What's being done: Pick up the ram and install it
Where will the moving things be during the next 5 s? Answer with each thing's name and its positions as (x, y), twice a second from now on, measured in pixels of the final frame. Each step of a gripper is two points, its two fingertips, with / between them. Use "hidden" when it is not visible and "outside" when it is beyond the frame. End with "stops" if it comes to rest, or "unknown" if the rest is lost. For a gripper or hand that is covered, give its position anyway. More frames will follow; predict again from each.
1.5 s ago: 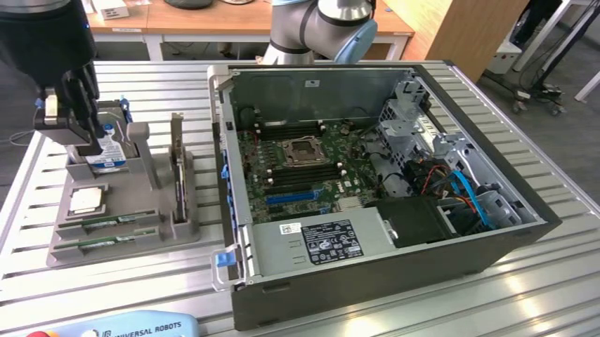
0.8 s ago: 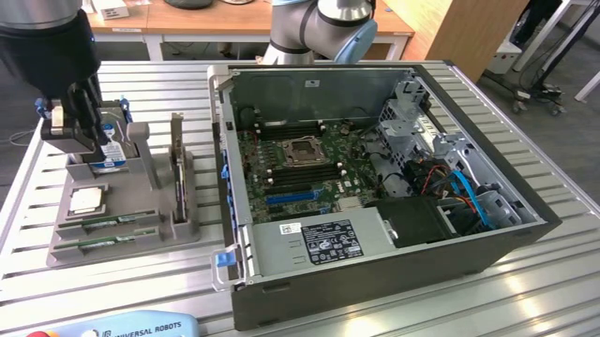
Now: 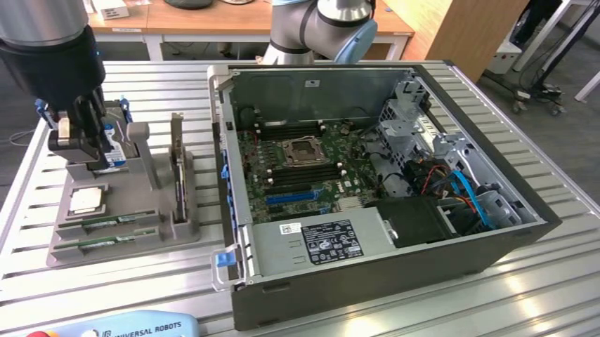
gripper: (102, 152)/(99, 167) (104, 157)/(101, 171) (106, 161)/(103, 175) (107, 164)/(105, 178) (108, 165)/(105, 179) (107, 166)/(105, 181) (106, 172)/(103, 187) (105, 176)/(102, 192) (104, 180)/(101, 195) stops

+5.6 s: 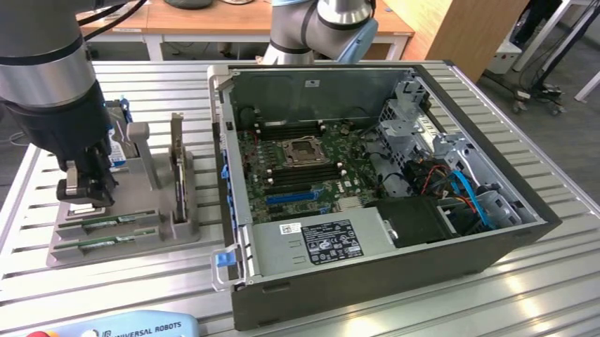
gripper: (106, 188)/(104, 204) (108, 191)/(105, 207) (108, 192)/(105, 208) (108, 195)/(105, 211) (109, 197)/(106, 213) (111, 201)/(108, 217) (112, 205)/(110, 221) (113, 207)/(111, 222) (113, 209)/(111, 225) (113, 212)/(111, 228) (114, 215)/(112, 231)

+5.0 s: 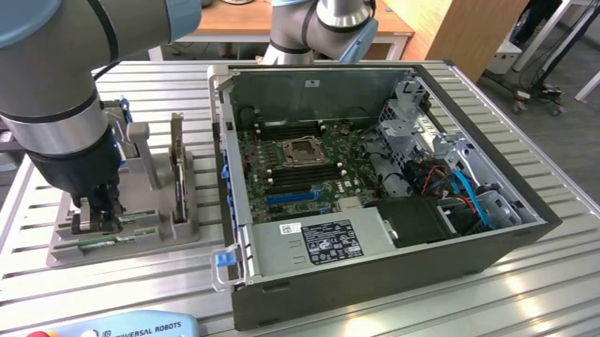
gripper: (114, 215)/(112, 231) (116, 219)/(114, 235) (117, 220)/(115, 236) (118, 222)/(116, 238) (120, 225)/(118, 240) (121, 227)/(119, 243) (122, 228)/(120, 244) stops

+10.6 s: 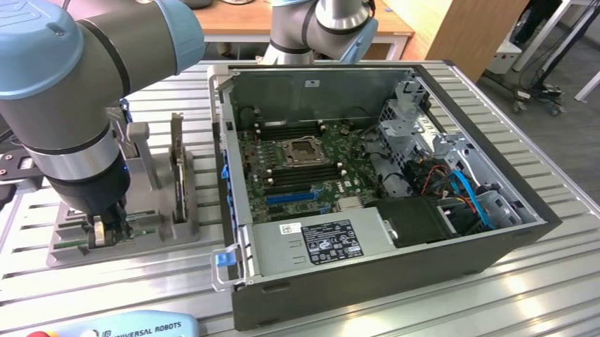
green RAM stick: (105, 242) (105, 242) (105, 241) (105, 240) (104, 238) (103, 237) (102, 235) (100, 234) (99, 232) (98, 229) (97, 227)
gripper: (121, 235)/(121, 236) (121, 235)/(121, 236) (121, 235)/(121, 236) (121, 234)/(120, 235) (120, 233)/(120, 234) (119, 232)/(119, 233) (118, 230)/(118, 231) (117, 229)/(117, 230) (116, 227)/(116, 228) (115, 225)/(115, 226) (114, 222)/(114, 223)

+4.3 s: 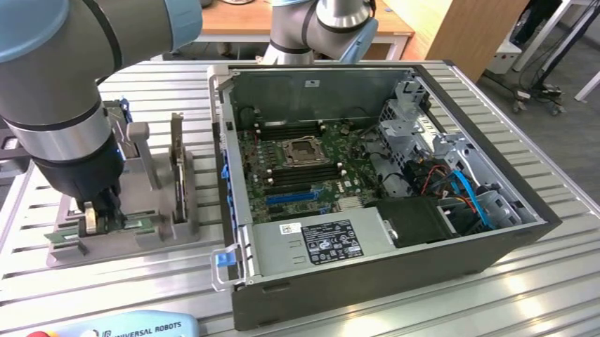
green RAM stick: (98, 230) (97, 228) (96, 226) (94, 223) (93, 221) (91, 218) (88, 215) (86, 212) (84, 209) (82, 205) (80, 202)
gripper: (116, 225)/(116, 227) (114, 223)/(114, 224) (113, 221)/(113, 222) (112, 218)/(112, 219) (110, 216)/(110, 217) (109, 213)/(109, 214) (107, 210)/(107, 211) (105, 207)/(105, 208) (103, 203)/(103, 204) (101, 200)/(101, 201) (100, 197)/(99, 198)

